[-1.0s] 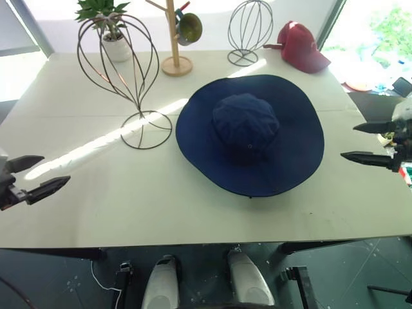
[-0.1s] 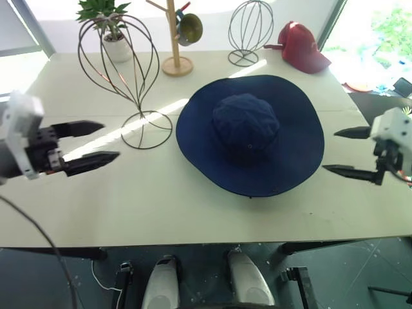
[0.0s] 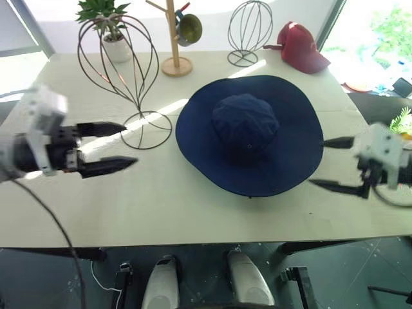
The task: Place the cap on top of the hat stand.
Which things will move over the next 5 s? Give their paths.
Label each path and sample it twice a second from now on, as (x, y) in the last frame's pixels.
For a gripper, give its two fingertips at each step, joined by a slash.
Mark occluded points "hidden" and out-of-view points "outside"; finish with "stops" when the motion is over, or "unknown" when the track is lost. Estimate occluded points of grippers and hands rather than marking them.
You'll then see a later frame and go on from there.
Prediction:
navy wide-brimmed hat: (250, 134) (252, 135) (250, 133) (250, 100) (250, 66) (230, 46) (205, 37) (176, 25) (144, 13) (109, 13) (74, 18)
copper wire hat stand: (126, 80) (130, 80) (132, 80) (131, 80) (130, 80) (123, 80) (116, 81) (110, 82) (107, 83) (105, 84) (101, 87)
left gripper: (127, 128)/(138, 160) (165, 147)/(164, 180) (170, 142)/(171, 174) (154, 131)/(161, 162) (138, 120)/(151, 150) (111, 120)/(131, 145) (91, 121)/(117, 143) (82, 121)/(109, 142) (62, 118)/(91, 136) (28, 118)/(60, 132) (11, 126)/(45, 141)
right gripper: (319, 144)/(308, 180) (283, 176)/(276, 210) (268, 158)/(263, 187) (271, 115)/(269, 133) (275, 72)/(276, 78) (245, 27)/(247, 30) (208, 8)/(209, 8) outside outside (114, 11)/(116, 16) (91, 34)/(93, 39)

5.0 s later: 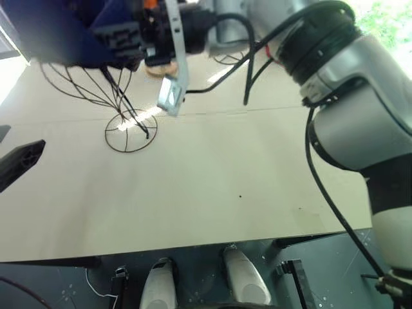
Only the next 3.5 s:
navy wide-brimmed hat: (74, 18) (85, 33) (87, 41) (85, 53) (84, 63) (81, 66) stops
copper wire hat stand: (101, 87) (94, 80) (89, 75) (88, 79) (87, 82) stops
right gripper: (91, 34)/(93, 39) (117, 50)/(118, 55) (130, 59)/(133, 65) (126, 65)/(135, 82) (125, 74)/(138, 98) (136, 82)/(145, 105) (140, 97)/(149, 103) (149, 88)/(158, 111)

